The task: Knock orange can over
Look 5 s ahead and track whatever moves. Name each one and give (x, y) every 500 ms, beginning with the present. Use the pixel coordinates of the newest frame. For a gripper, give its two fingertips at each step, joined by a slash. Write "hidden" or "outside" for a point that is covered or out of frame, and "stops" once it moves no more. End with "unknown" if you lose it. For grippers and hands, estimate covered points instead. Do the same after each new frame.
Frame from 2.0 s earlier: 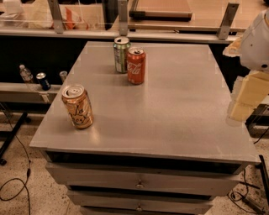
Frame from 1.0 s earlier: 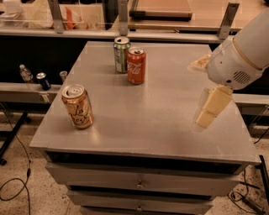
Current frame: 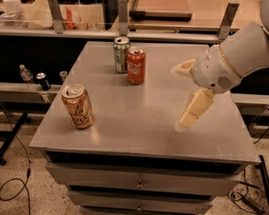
robot gripper: (179, 129)/(172, 71) (166, 132)/(161, 74) (146, 135)/(142, 76) (122, 136)/(121, 77) (100, 135)/(103, 79) (87, 132)/(93, 78) (75, 132)/(82, 76) (69, 134)/(75, 80) (64, 129)/(69, 85) (62, 123)/(67, 90) (65, 117)/(69, 93)

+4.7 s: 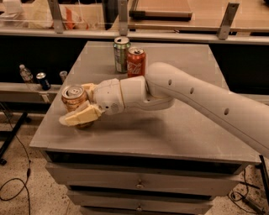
orange LaCroix can: (78, 107) (84, 104) (97, 99) (102, 94) (107, 89) (109, 86) (106, 90) (114, 90) (123, 87) (117, 93) (111, 100)
robot gripper: (62, 121)/(66, 92) (70, 115)/(74, 91) (86, 110)/(89, 87) (93, 107)/(95, 83) (99, 103)/(101, 79) (104, 102)/(105, 78) (103, 106)/(103, 81) (114, 106)/(111, 81) (124, 103)/(119, 79) (121, 109)/(111, 85) (118, 114)/(103, 91)

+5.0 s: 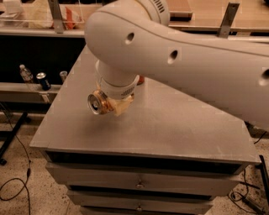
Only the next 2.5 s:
orange LaCroix can: (111, 100) (101, 106) (96, 109) (92, 111) (90, 112) (86, 114)
robot gripper: (118, 114)/(103, 91) (110, 121)/(94, 98) (105, 123)/(89, 101) (102, 124)/(86, 103) (100, 126)/(84, 104) (111, 130)/(71, 95)

